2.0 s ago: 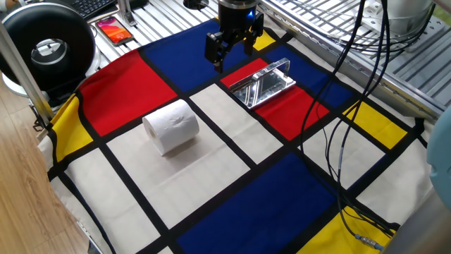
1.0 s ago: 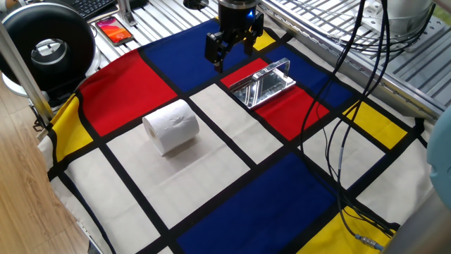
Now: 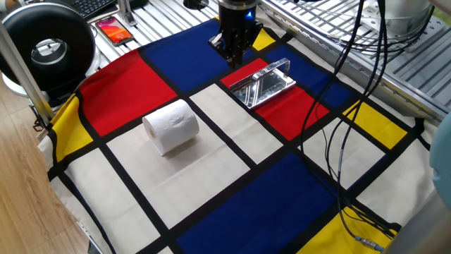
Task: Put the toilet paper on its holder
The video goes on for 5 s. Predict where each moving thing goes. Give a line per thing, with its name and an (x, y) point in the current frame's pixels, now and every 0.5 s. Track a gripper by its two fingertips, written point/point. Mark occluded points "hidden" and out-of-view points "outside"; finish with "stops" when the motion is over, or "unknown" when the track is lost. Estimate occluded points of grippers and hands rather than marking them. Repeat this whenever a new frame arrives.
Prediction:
black two-finger gripper: (234, 67)/(238, 65) (234, 67)/(238, 65) (234, 67)/(238, 65) (234, 67)/(238, 65) (233, 67)/(237, 65) (230, 65)/(235, 63) (222, 59)/(226, 57) (217, 55)/(221, 53) (204, 42)/(209, 40) stops

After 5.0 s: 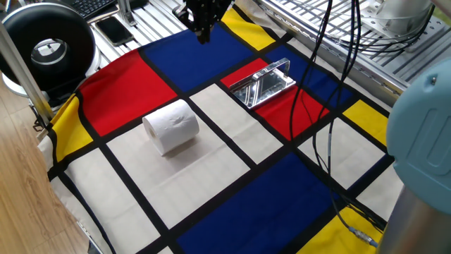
black two-finger gripper: (202, 42)/(206, 40) (202, 42)/(206, 40) (196, 52)/(200, 50) (187, 65)/(192, 64) (191, 66)/(195, 65) (191, 66)/(195, 65) (191, 66)/(195, 65) (174, 85)/(178, 83) (175, 90)/(180, 87) (166, 98)/(169, 96) (166, 98)/(169, 96)

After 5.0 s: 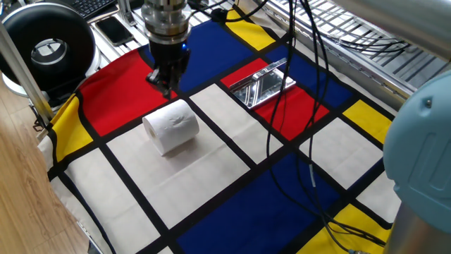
black two-finger gripper: (166, 98)/(169, 96) (156, 109)/(157, 105) (159, 111)/(159, 107) (159, 111)/(159, 107) (173, 110)/(171, 106) (173, 110)/(171, 106) (170, 111)/(168, 107) (170, 111)/(168, 107) (171, 121)/(168, 113) (175, 122)/(170, 111) (177, 121)/(172, 111)

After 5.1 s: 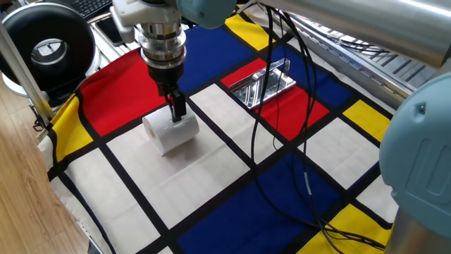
black two-finger gripper: (177, 121)/(172, 111) (177, 121)/(172, 111) (175, 123)/(170, 111) (170, 128)/(162, 111) (174, 128)/(166, 110) (178, 128)/(169, 109) (178, 129)/(169, 110) (178, 129)/(169, 110) (177, 129)/(169, 112) (173, 128)/(169, 118) (174, 125)/(170, 115)

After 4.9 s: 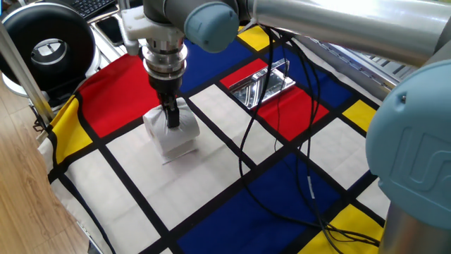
white toilet paper roll: (171, 126) (178, 114) (179, 111) (180, 109) (180, 106) (180, 105) (180, 105) (206, 97) stops
black two-finger gripper: (173, 127)/(169, 117) (179, 116)/(175, 107) (180, 113)/(176, 104) (181, 110)/(178, 101) (182, 107)/(179, 98) (181, 107)/(178, 98) (181, 107)/(178, 98) (211, 95)/(206, 86) stops

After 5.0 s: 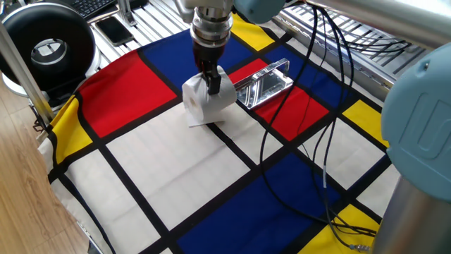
white toilet paper roll: (209, 95) (214, 90) (214, 90) (216, 89) (224, 85) (234, 84) stops
black two-finger gripper: (214, 93)/(209, 85) (219, 89)/(214, 80) (219, 89)/(214, 80) (221, 88)/(216, 80) (230, 84)/(225, 76) (240, 83)/(235, 75) stops

